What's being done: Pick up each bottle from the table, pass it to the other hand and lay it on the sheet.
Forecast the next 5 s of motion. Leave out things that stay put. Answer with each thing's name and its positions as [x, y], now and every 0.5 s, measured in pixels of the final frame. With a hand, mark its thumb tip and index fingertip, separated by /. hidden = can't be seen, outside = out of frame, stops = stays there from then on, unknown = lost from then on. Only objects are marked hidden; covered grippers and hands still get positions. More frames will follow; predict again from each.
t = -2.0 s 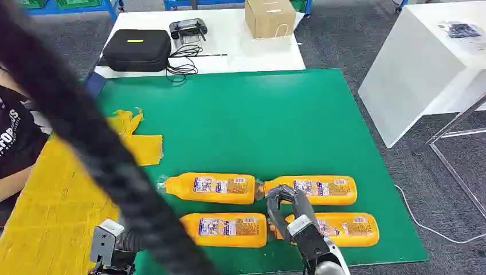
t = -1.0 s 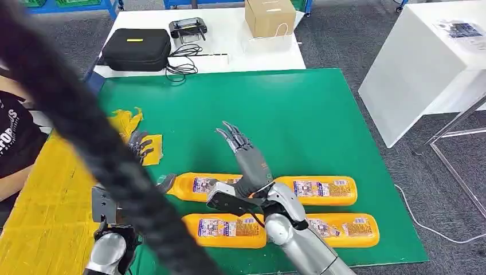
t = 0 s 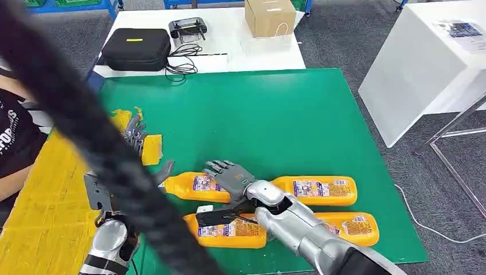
orange detergent bottle: [208, 188] [210, 175] [210, 175] [208, 144] [230, 131] [188, 159] [178, 166] [178, 166] [178, 166] [176, 160] [163, 153]
left robot hand: [172, 161]/[139, 115] [174, 160]/[141, 115] [175, 160]/[141, 115] [175, 166]/[143, 122] [182, 169]/[156, 126] [191, 177]/[182, 130] [192, 177]/[186, 131] [191, 178]/[186, 131] [192, 176]/[187, 134] [192, 168]/[180, 132] [180, 159]/[161, 125]
right robot hand: [213, 205]/[204, 169] [215, 198]/[206, 160] [216, 194]/[207, 160] [215, 176]/[219, 134] [226, 165]/[245, 124] [198, 195]/[203, 148] [191, 201]/[193, 155] [191, 201]/[192, 156] [190, 200]/[193, 155] [193, 196]/[199, 147] [198, 196]/[217, 137]

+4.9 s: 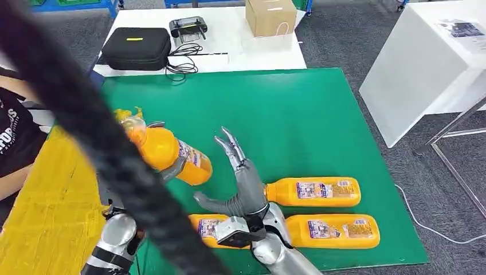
orange detergent bottle: [167, 153] [146, 155] [125, 158] [128, 163] [131, 169] [133, 174] [134, 179] [135, 182] [134, 181] [134, 181] [130, 168]
orange detergent bottle: [220, 230] [220, 230] [220, 230] [220, 230] [220, 230] [220, 228] [219, 222] [216, 215] [211, 204] [205, 194] [197, 188]
left robot hand: [184, 158]/[163, 124] [166, 164]/[151, 131] [148, 171]/[138, 138] [145, 178]/[139, 144] [142, 184]/[141, 149] [142, 190]/[143, 153] [146, 194]/[148, 155] [155, 193]/[149, 151] [173, 186]/[146, 139] [191, 179]/[143, 127] [192, 182]/[156, 131]
right robot hand: [196, 195]/[215, 137] [204, 200]/[224, 140] [212, 204]/[232, 144] [214, 223]/[219, 168] [217, 242]/[205, 192] [221, 250]/[200, 205] [228, 242]/[206, 201] [230, 234]/[210, 195] [225, 224]/[208, 188] [220, 215]/[206, 180] [211, 215]/[203, 175]

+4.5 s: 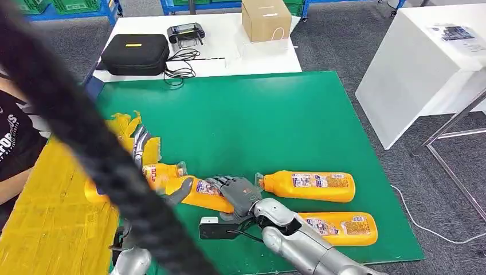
orange detergent bottle: [134, 181] [130, 168] [127, 156] [128, 120] [134, 63] [138, 66] stops
orange detergent bottle: [205, 194] [197, 188] [190, 182] [185, 180] [185, 182] [178, 176] [143, 158] [119, 171] [118, 173] [123, 176] [129, 179]
left robot hand: [191, 179]/[143, 127] [192, 182]/[156, 131] [194, 185]/[170, 136] [194, 187]/[179, 140] [192, 187]/[182, 144] [184, 184]/[176, 147] [149, 178]/[148, 137] [135, 186]/[134, 149] [135, 189]/[134, 151] [138, 191]/[130, 152] [141, 199]/[128, 152]
right robot hand: [220, 215]/[206, 180] [211, 215]/[203, 175] [202, 215]/[201, 171] [196, 215]/[198, 168] [195, 215]/[196, 169] [198, 215]/[203, 166] [213, 208]/[233, 149] [225, 197]/[249, 139] [235, 189]/[253, 133] [251, 189]/[259, 140] [292, 195]/[293, 148]
human hand on the right: outside outside outside [108, 125]/[124, 131] [136, 81]/[151, 83] [124, 95]/[138, 100] [64, 124]/[72, 132] [50, 132]/[60, 137] [46, 134]/[57, 140] stops

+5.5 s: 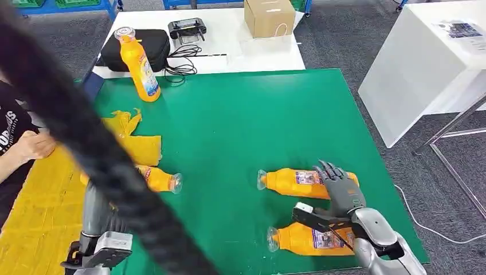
orange detergent bottle: [129, 178] [129, 178] [130, 175] [128, 151] [124, 112] [121, 73] stops
orange detergent bottle: [310, 184] [311, 185] [309, 183] [298, 174] [282, 161] [265, 148] [201, 175] [186, 175] [184, 178] [182, 182] [176, 174]
left robot hand: [148, 201]/[118, 148] [158, 198]/[118, 137] [168, 195]/[124, 134] [177, 197]/[138, 135] [185, 202]/[157, 137] [194, 207]/[177, 140] [197, 199]/[184, 139] [201, 203]/[189, 137] [203, 204]/[196, 146] [204, 205]/[202, 155] [195, 195]/[183, 149]
right robot hand: [315, 210]/[314, 167] [323, 213]/[317, 171] [323, 207]/[322, 170] [310, 199]/[315, 164] [290, 189]/[300, 152] [269, 179]/[286, 141] [219, 206]/[224, 161] [202, 209]/[204, 161] [200, 213]/[201, 165] [197, 217]/[199, 169] [201, 218]/[208, 165]
human hand on the right: [46, 134]/[57, 139] [47, 131]/[58, 138] [81, 157]/[92, 171] [102, 148]/[113, 163] [115, 117]/[127, 126] [128, 86]/[141, 89] [65, 128]/[74, 135] [53, 135]/[65, 141] stops

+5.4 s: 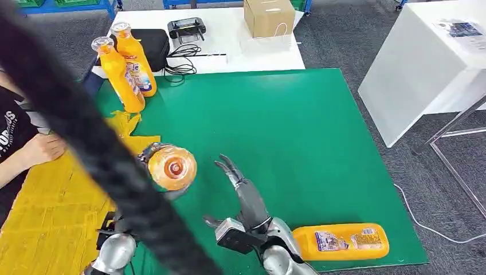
orange detergent bottle: [171, 169] [152, 170] [122, 176] [106, 175] [105, 175] [105, 177] [105, 176] [105, 176] [105, 176] [110, 157] [124, 122]
left robot hand: [187, 187]/[169, 145] [160, 191]/[152, 149] [134, 193]/[128, 155] [124, 191]/[109, 153] [122, 192]/[102, 152] [121, 198]/[99, 154] [122, 202]/[98, 157] [122, 202]/[97, 160] [123, 203]/[95, 162] stops
right robot hand: [204, 219]/[215, 162] [218, 210]/[232, 154] [227, 203]/[243, 148] [231, 203]/[247, 148] [234, 213]/[244, 158] [254, 243]/[253, 188] [280, 267]/[272, 213] [298, 267]/[292, 213] [316, 266]/[312, 214] [333, 264]/[329, 215] [347, 261]/[340, 215]
human hand on the right: [53, 135]/[65, 141] [53, 135]/[65, 141] [54, 136]/[66, 142] [54, 136]/[66, 143] [53, 136]/[66, 142] [53, 135]/[65, 142] [53, 135]/[65, 142] [52, 135]/[65, 141] [52, 135]/[65, 141] [72, 134]/[89, 140] [107, 124]/[129, 129]

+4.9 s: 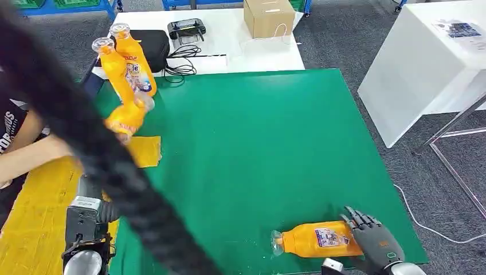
orange detergent bottle: [118, 131] [147, 88] stops
orange detergent bottle: [332, 239] [326, 233] [298, 179] [286, 152] [205, 168] [184, 183] [178, 182] [162, 171] [144, 172] [125, 178] [115, 179]
left robot hand: [123, 204]/[95, 163] [123, 204]/[95, 163] [156, 209]/[128, 143] [202, 208]/[186, 151] [215, 207]/[193, 158] [209, 208]/[197, 151] [199, 204]/[189, 167] [170, 193]/[164, 153] [144, 191]/[144, 152] [134, 194]/[130, 155] [129, 194]/[121, 156]
right robot hand: [348, 262]/[340, 215] [345, 254]/[339, 214] [308, 204]/[317, 165] [275, 182]/[305, 157] [211, 203]/[225, 166] [199, 218]/[206, 177] [199, 218]/[208, 175] [219, 210]/[235, 162] [236, 200]/[259, 147] [243, 193]/[268, 139] [246, 190]/[272, 136]
human hand on the right: [99, 133]/[121, 139] [141, 87]/[158, 90] [65, 123]/[76, 131] [17, 111]/[22, 118] [18, 119]/[24, 123] [18, 119]/[23, 123] [16, 116]/[22, 120] [17, 117]/[23, 121] stops

